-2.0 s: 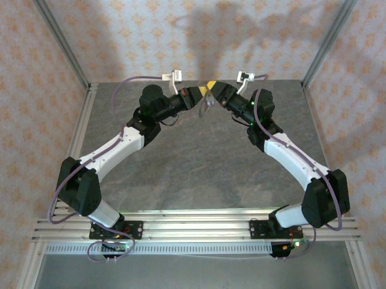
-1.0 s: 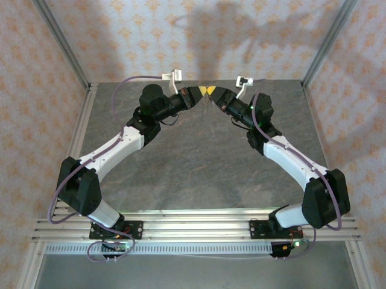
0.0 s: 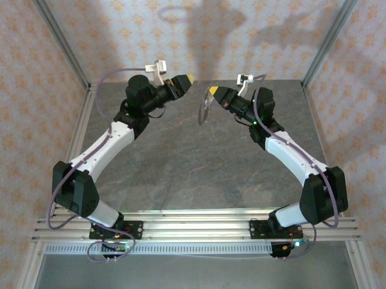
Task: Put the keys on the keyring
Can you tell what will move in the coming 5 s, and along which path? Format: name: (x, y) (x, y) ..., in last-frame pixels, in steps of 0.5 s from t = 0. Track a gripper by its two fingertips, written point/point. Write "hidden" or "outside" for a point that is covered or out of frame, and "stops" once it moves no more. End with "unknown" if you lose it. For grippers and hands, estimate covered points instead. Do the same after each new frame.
key with purple tag: (209, 99) (209, 100) (208, 102) (210, 102) (211, 101) (213, 100) (215, 99) (217, 98) stops
robot's left gripper: (186, 80)/(192, 77) (194, 76)/(199, 75) (203, 86)/(207, 87) (205, 86)/(207, 87) (207, 87)/(209, 87) (209, 87)/(209, 87) (210, 94)/(210, 94) (210, 86)/(210, 86) stops
robot's right gripper: (211, 89)/(211, 89) (211, 88)/(211, 88) (209, 90)/(209, 90) (209, 89)/(209, 89) (210, 88)/(210, 88) (212, 87)/(213, 88) (228, 92)/(230, 94) (221, 104)/(225, 106) (216, 108)/(221, 109) (214, 99)/(220, 100) (214, 102)/(215, 102)

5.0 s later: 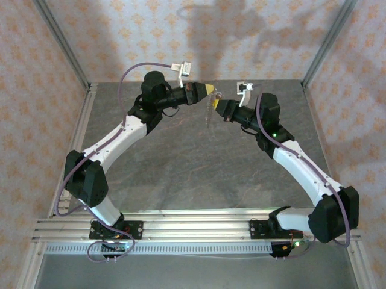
metal plate with keyrings: (210, 110) (209, 110) (205, 107) (203, 105) (205, 107) (210, 110) (207, 109) (203, 107) (204, 107) (208, 107) (210, 108)
key with purple tag: (217, 96) (215, 97) (212, 98) (210, 98) (211, 100) (215, 100) (213, 101) (211, 102) (211, 101) stops
robot's right gripper: (214, 102)/(215, 102) (212, 105)/(212, 105) (207, 107)/(207, 107) (204, 107)/(204, 107) (205, 113)/(206, 112) (223, 100)/(225, 100) (221, 84)/(224, 85) (217, 91)/(217, 91) (215, 94)/(215, 94) (219, 91)/(219, 91) (221, 87)/(222, 88)

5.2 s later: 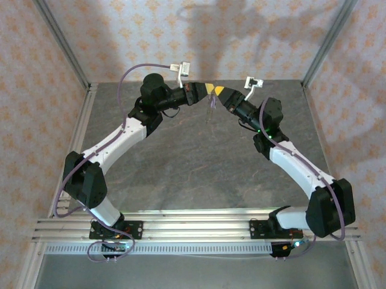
metal plate with keyrings: (210, 108) (210, 108) (209, 106) (207, 105) (205, 104) (203, 103) (205, 101) (209, 103) (209, 105) stops
key with purple tag: (213, 102) (213, 101) (212, 97) (211, 95) (210, 95) (209, 95) (210, 95) (211, 94) (213, 95) stops
robot's left gripper: (212, 86)/(212, 86) (212, 85)/(212, 85) (210, 85)/(213, 85) (196, 68)/(201, 68) (202, 77)/(207, 77) (203, 77)/(207, 77) (205, 79)/(207, 79) (209, 81)/(210, 82) (210, 82)/(210, 82) (209, 87)/(209, 87) (212, 85)/(212, 85)
robot's right gripper: (217, 88)/(218, 89) (215, 88)/(215, 88) (214, 88)/(214, 88) (216, 79)/(216, 79) (211, 81)/(211, 81) (211, 82)/(211, 82) (211, 82)/(211, 82) (211, 82)/(211, 82) (212, 81)/(213, 82) (228, 83)/(229, 84) (221, 88)/(222, 91)

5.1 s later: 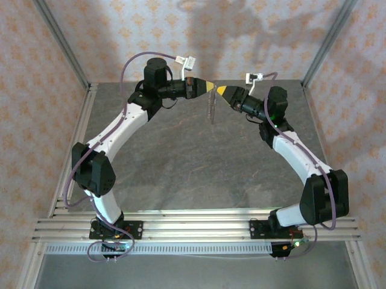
metal plate with keyrings: (211, 107) (206, 106) (201, 105) (210, 107) (211, 107) (200, 106) (209, 105) (210, 105) (208, 105) (212, 105) (214, 106)
robot's right gripper: (218, 89)/(220, 92) (214, 92)/(214, 93) (212, 93)/(212, 93) (213, 95)/(215, 96) (228, 83)/(230, 84) (213, 91)/(214, 92) (217, 93)/(218, 94) (234, 82)/(235, 84) (218, 84)/(219, 85) (219, 91)/(219, 92) (233, 80)/(235, 83)

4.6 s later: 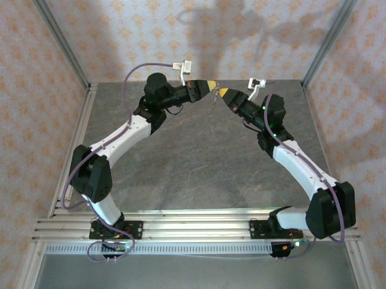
robot's left gripper: (214, 83)/(214, 83) (214, 83)/(214, 83) (214, 83)/(214, 83) (214, 83)/(214, 83) (214, 83)/(214, 83) (214, 83)/(214, 83) (215, 81)/(215, 81) (209, 77)/(212, 77) (204, 63)/(209, 63) (208, 80)/(212, 80) (210, 85)/(214, 85)
robot's right gripper: (221, 91)/(222, 91) (231, 77)/(232, 80) (218, 78)/(218, 80) (217, 82)/(217, 84) (218, 83)/(218, 84) (218, 85)/(218, 86) (218, 83)/(218, 83) (218, 84)/(218, 84) (218, 82)/(218, 82) (217, 87)/(217, 87) (217, 87)/(217, 87)

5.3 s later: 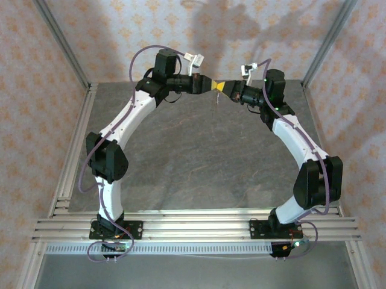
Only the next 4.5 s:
metal plate with keyrings: (214, 107) (216, 103) (217, 99) (218, 98) (219, 102) (219, 101) (218, 99) (216, 100) stops
robot's left gripper: (215, 85)/(216, 85) (217, 84)/(217, 84) (217, 83)/(217, 83) (216, 78)/(216, 78) stops
robot's right gripper: (217, 87)/(217, 87) (218, 85)/(219, 86) (236, 81)/(239, 84) (231, 92)/(235, 94) (230, 83)/(233, 85) (225, 80)/(227, 82) (224, 80)/(224, 80) (223, 81)/(223, 81) (220, 86)/(220, 86) (221, 85)/(221, 85)

